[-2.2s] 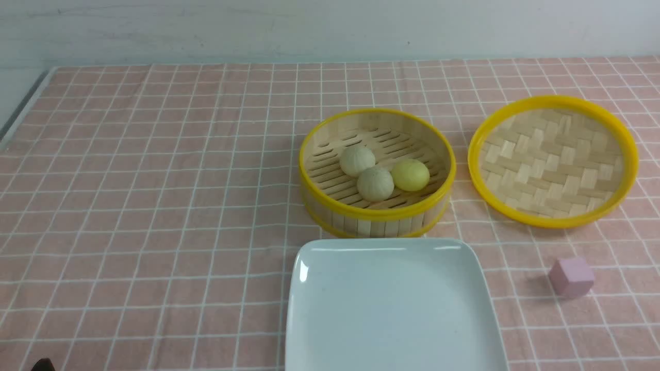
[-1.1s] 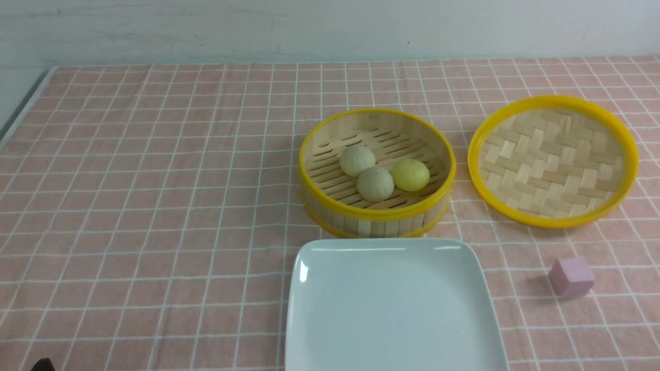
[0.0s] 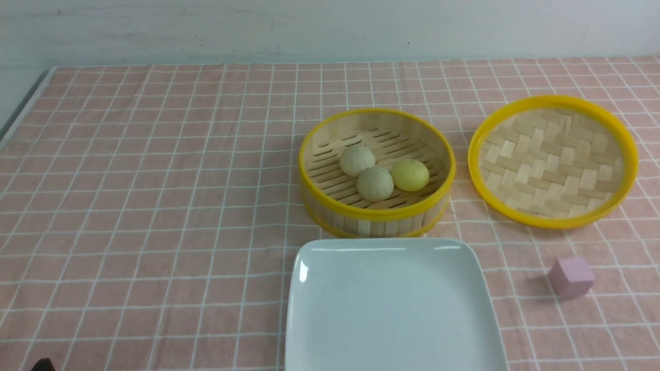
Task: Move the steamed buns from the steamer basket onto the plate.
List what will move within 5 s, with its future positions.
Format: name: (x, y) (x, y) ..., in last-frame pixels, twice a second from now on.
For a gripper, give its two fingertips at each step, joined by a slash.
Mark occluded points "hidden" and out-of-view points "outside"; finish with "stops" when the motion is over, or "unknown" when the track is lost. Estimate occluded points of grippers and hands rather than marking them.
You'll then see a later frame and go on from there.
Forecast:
robot's left gripper: outside/(44, 370) outside/(44, 370) outside/(50, 356) outside/(0, 288) (8, 259)/(51, 253) (148, 190)/(189, 199) (205, 126)/(247, 138) (186, 73)/(231, 80) (181, 75)/(226, 83) (269, 119)/(307, 133) (235, 103)/(276, 106)
robot's right gripper: outside outside outside outside outside (482, 123)/(491, 106) (457, 135)/(466, 118) (454, 135)/(463, 118) (452, 132)/(462, 115) (447, 129)/(457, 113) (446, 127)/(456, 111)

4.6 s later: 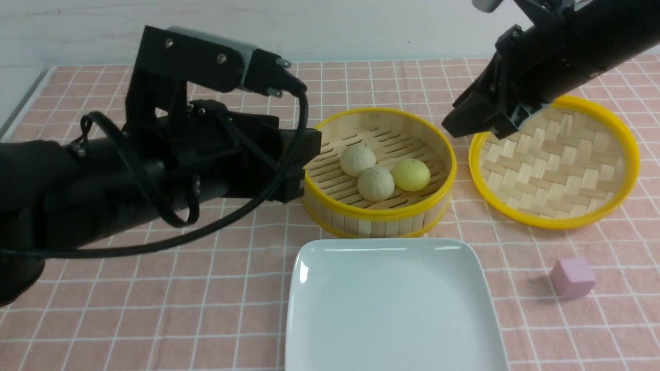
yellow steamed bun: (410, 175) (410, 175) (410, 175) (410, 175) (410, 175) (410, 175) (410, 175) (411, 175) (412, 176) (418, 122) (441, 65)
robot's left gripper: (279, 124)/(316, 139) (178, 95)/(221, 91) (282, 116)/(319, 123) (266, 293)/(298, 313) (140, 148)/(185, 157) (154, 133)/(198, 140) (159, 135)/(203, 140) (159, 135)/(203, 140) (156, 138)/(200, 143) (155, 138)/(199, 143) (151, 132)/(195, 138)
robot's right gripper: (447, 128)/(457, 112) (445, 127)/(455, 111) (444, 122)/(454, 106) (443, 120)/(453, 104) (441, 120)/(452, 104) (442, 75)/(455, 61) (414, 133)/(425, 122) (405, 170)/(415, 158) (404, 172)/(415, 159) (412, 136)/(413, 135) outside

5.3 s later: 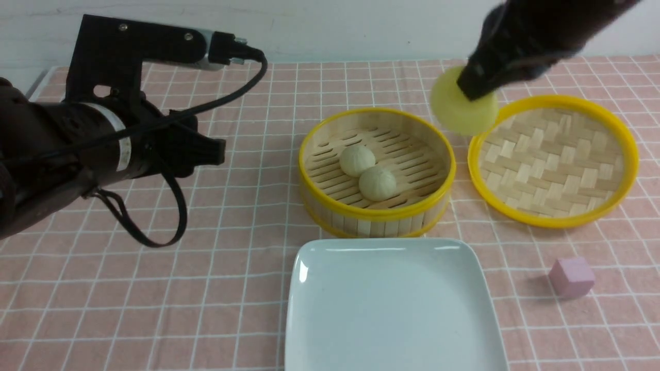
yellow steamed bun: (464, 101) (436, 251) (436, 265) (437, 270) stops
white steamed bun: (378, 182) (378, 182) (378, 182) (378, 182) (379, 183) (379, 183) (386, 179) (400, 146) (399, 226) (390, 271) (389, 281)
robot's left gripper: (151, 130)/(196, 137) (154, 126)/(198, 134) (152, 124)/(197, 132) (152, 124)/(197, 132) (153, 123)/(197, 132) (153, 123)/(197, 132) (153, 123)/(197, 131) (152, 122)/(196, 131) (158, 118)/(202, 127) (160, 117)/(204, 125) (188, 97)/(231, 106)
robot's right gripper: (466, 92)/(467, 92) (431, 245)/(432, 244) (429, 260)/(432, 256) (428, 253)/(455, 220) (398, 156)/(417, 138) (368, 184)/(388, 166) (376, 177)/(379, 174) (418, 83)/(419, 82) (392, 246)/(393, 245) (381, 266)/(389, 254) (367, 225)/(389, 195)

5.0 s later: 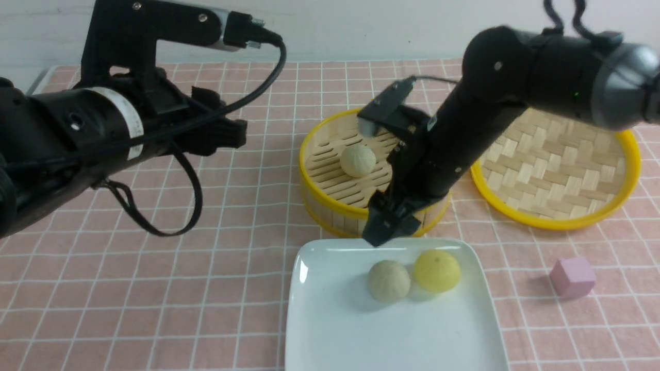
robot's left gripper: (182, 101)/(225, 110) (238, 66)/(278, 72) (252, 99)/(289, 103) (358, 94)/(396, 109) outside (359, 27)/(403, 43) (234, 129)/(276, 141) (330, 214)/(364, 239) (287, 104)/(320, 128) (256, 101)/(286, 116) (344, 119)/(366, 128)
robot's right gripper: (367, 238)/(390, 207) (449, 75)/(482, 33) outside outside outside outside outside outside (626, 2)/outside (626, 3)/outside (627, 9)/outside

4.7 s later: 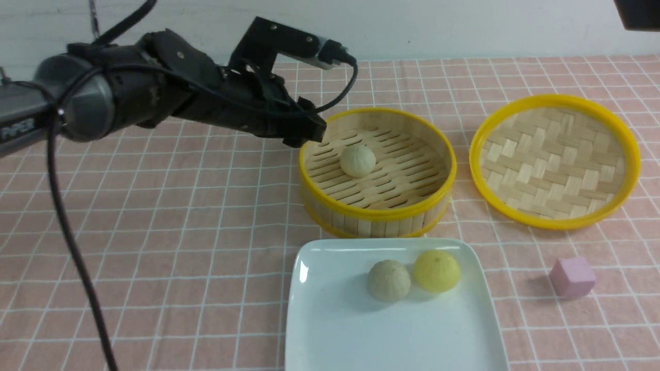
white steamed bun: (357, 160) (357, 160) (357, 160) hidden hidden hidden (270, 117) (301, 208) (326, 283) (324, 291) (322, 300)
robot's left gripper: (301, 116)/(326, 128) (352, 118)/(376, 128) (343, 148)/(367, 160) (361, 150)/(383, 166) (366, 150)/(367, 151) (324, 35)/(326, 36) (268, 111)/(270, 112) (331, 250)/(332, 251) (336, 278)/(338, 279) (333, 265)/(352, 280) (329, 168)/(360, 191)
robot's right gripper: (626, 2)/outside (626, 21)/outside (583, 68)/(626, 17) (581, 68)/(624, 17) (582, 69)/(624, 18) (582, 64)/(625, 14) (580, 60)/(624, 9) (579, 59)/(623, 9) (580, 61)/(624, 11) (580, 61)/(623, 10) (581, 52)/(627, 1)

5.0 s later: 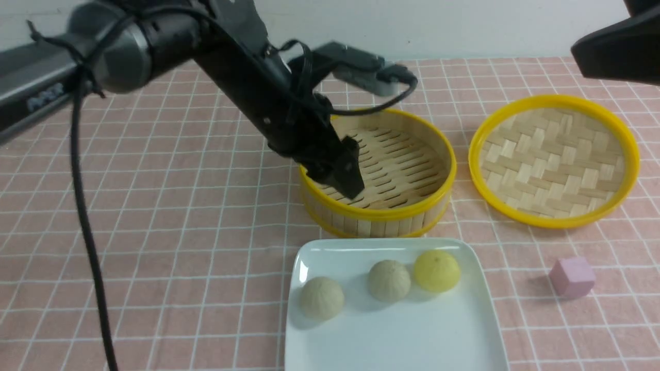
robot's left gripper: (329, 168)/(360, 191) outside outside outside outside outside outside outside outside outside outside
robot's right gripper: (581, 52)/(627, 1) outside outside outside (651, 304)/outside outside/(658, 330) outside/(640, 370) outside outside outside outside

